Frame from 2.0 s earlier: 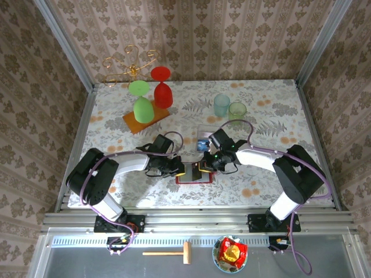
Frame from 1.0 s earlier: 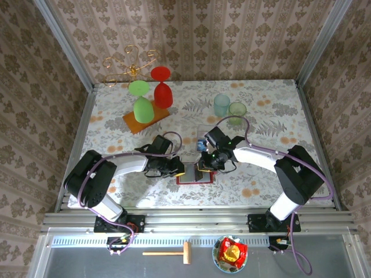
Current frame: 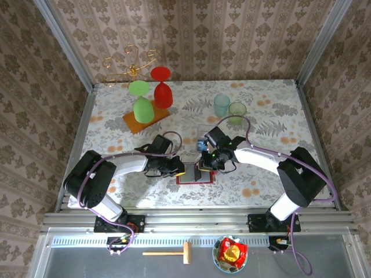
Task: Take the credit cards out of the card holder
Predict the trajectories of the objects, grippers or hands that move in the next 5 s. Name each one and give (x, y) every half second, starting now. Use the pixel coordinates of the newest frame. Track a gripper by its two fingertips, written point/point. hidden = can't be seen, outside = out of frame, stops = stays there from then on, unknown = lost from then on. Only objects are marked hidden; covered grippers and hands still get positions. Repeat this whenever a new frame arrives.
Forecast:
black credit card: (198, 172) (198, 172) (198, 172) (199, 169) (204, 161) (210, 148) (210, 131) (209, 124) (208, 129) stops
robot's left gripper: (184, 172)/(185, 172) (184, 172)/(185, 172) (184, 172)/(185, 172) (183, 170)/(184, 170) (180, 167)/(181, 167) (178, 166)/(179, 166) (176, 166)/(177, 166) (174, 165)/(176, 164) stops
robot's right gripper: (201, 168)/(201, 168) (200, 168)/(201, 169) (200, 168)/(201, 169) (201, 167)/(201, 167) (207, 159)/(207, 159) (210, 146)/(210, 146) (213, 128)/(213, 128) (210, 122)/(210, 122) (209, 127)/(209, 127) stops

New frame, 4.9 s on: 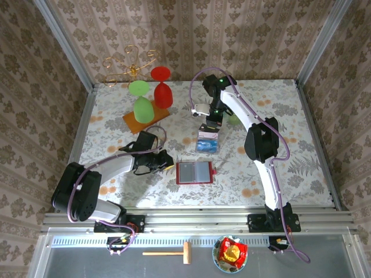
robot's left gripper: (172, 165)/(173, 164) (172, 165)/(173, 164) (172, 165)/(173, 165) (172, 165)/(173, 165) (173, 166)/(174, 165) (173, 166)/(174, 166) (174, 166)/(175, 165) (175, 165)/(176, 165) (179, 168)/(180, 167) (179, 173)/(180, 173) (178, 173)/(178, 173)
robot's right gripper: (211, 127)/(211, 127) (211, 128)/(211, 128) (210, 128)/(211, 126) (210, 124)/(211, 122) (210, 118)/(211, 116) (211, 123)/(212, 121) (211, 121)/(212, 118) (205, 131)/(208, 127) (198, 158)/(200, 158) (189, 167)/(191, 167) (185, 170)/(189, 171)

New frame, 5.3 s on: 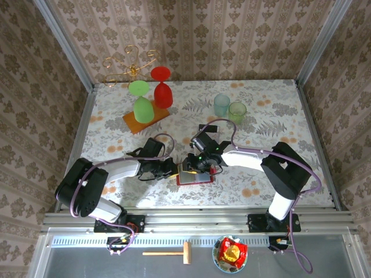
robot's left gripper: (177, 173)/(178, 173) (177, 174)/(178, 174) (176, 175)/(177, 174) (176, 175)/(177, 175) (175, 173)/(177, 173) (179, 172)/(182, 170) (182, 171)/(185, 170) (183, 170)/(186, 168) (181, 171)/(185, 169) (185, 169)/(187, 168) (189, 166)/(194, 163)
robot's right gripper: (184, 170)/(188, 171) (184, 171)/(189, 172) (185, 172)/(191, 173) (188, 171)/(194, 172) (190, 171)/(195, 172) (190, 171)/(195, 172) (190, 170)/(194, 172) (190, 169)/(194, 171) (190, 169)/(194, 171) (190, 169)/(194, 171) (197, 159)/(201, 161)

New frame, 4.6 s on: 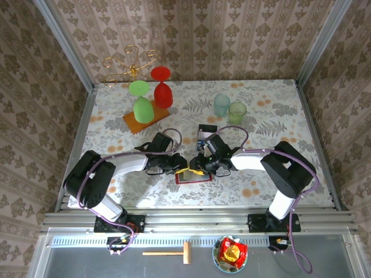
robot's left gripper: (185, 169)/(188, 167) (191, 164)/(197, 161) (198, 166)/(205, 164) (198, 166)/(205, 164) (183, 168)/(189, 165) (175, 171)/(181, 168) (177, 171)/(181, 169) (177, 171)/(181, 169) (177, 171)/(181, 169) (177, 171)/(180, 169) (181, 168)/(182, 168)
robot's right gripper: (190, 168)/(194, 170) (201, 157)/(205, 159) (209, 159)/(214, 161) (208, 160)/(212, 162) (197, 163)/(201, 164) (188, 166)/(191, 167) (188, 167)/(191, 168) (188, 168)/(191, 169) (190, 168)/(193, 169) stops

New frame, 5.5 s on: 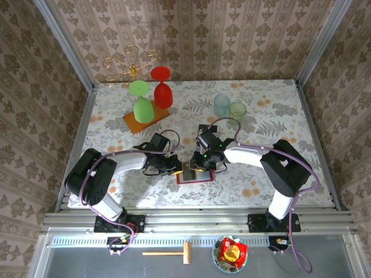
black credit card: (189, 171) (189, 171) (189, 171) (190, 171) (194, 170) (197, 170) (198, 170) (198, 170) (198, 171) (199, 169) (202, 164)
robot's right gripper: (192, 168)/(195, 168) (191, 169)/(195, 169) (191, 169)/(194, 170) (193, 168)/(194, 168) (198, 166)/(199, 166) (201, 165)/(202, 166) (202, 165)/(203, 165) (201, 166)/(202, 166) (200, 169)/(202, 169) (201, 168)/(201, 168) (204, 163)/(204, 163)

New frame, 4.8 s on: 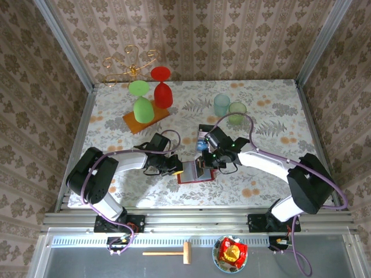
black credit card: (199, 168) (206, 158) (217, 145) (212, 131) (209, 127) stops
robot's left gripper: (182, 171)/(183, 170) (181, 170)/(182, 169) (180, 169)/(182, 167) (177, 167)/(180, 166) (174, 168)/(176, 166) (172, 167)/(175, 166) (166, 166)/(169, 165) (142, 160)/(157, 154) (118, 154)/(136, 150) (107, 143)/(128, 141) (108, 133)/(128, 132)
robot's right gripper: (202, 165)/(202, 165) (209, 156)/(209, 156) (219, 144)/(219, 144) (214, 129)/(214, 129) (211, 123)/(211, 123) (212, 125)/(212, 125) (214, 123)/(216, 119) (224, 129)/(236, 114) (243, 144)/(262, 137) (253, 129)/(274, 130) (250, 129)/(270, 130)

